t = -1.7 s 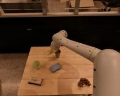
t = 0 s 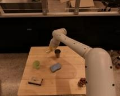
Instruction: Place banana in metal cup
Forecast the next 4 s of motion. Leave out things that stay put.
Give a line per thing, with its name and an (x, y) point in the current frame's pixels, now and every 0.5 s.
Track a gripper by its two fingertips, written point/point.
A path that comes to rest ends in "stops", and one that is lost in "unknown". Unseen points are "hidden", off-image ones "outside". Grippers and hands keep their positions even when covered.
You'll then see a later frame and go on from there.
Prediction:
yellow banana: (49, 51) (49, 51) (50, 50) (51, 50) (53, 51) (54, 51) (55, 51) (55, 51) (55, 52)
robot's right gripper: (51, 50)/(51, 50) (51, 50)/(51, 49) (52, 50)/(51, 49) (53, 49)/(53, 49) (55, 50)/(54, 49) (56, 50)/(56, 49) (58, 51)/(56, 49) (61, 53)/(54, 47) (61, 53)/(53, 47)

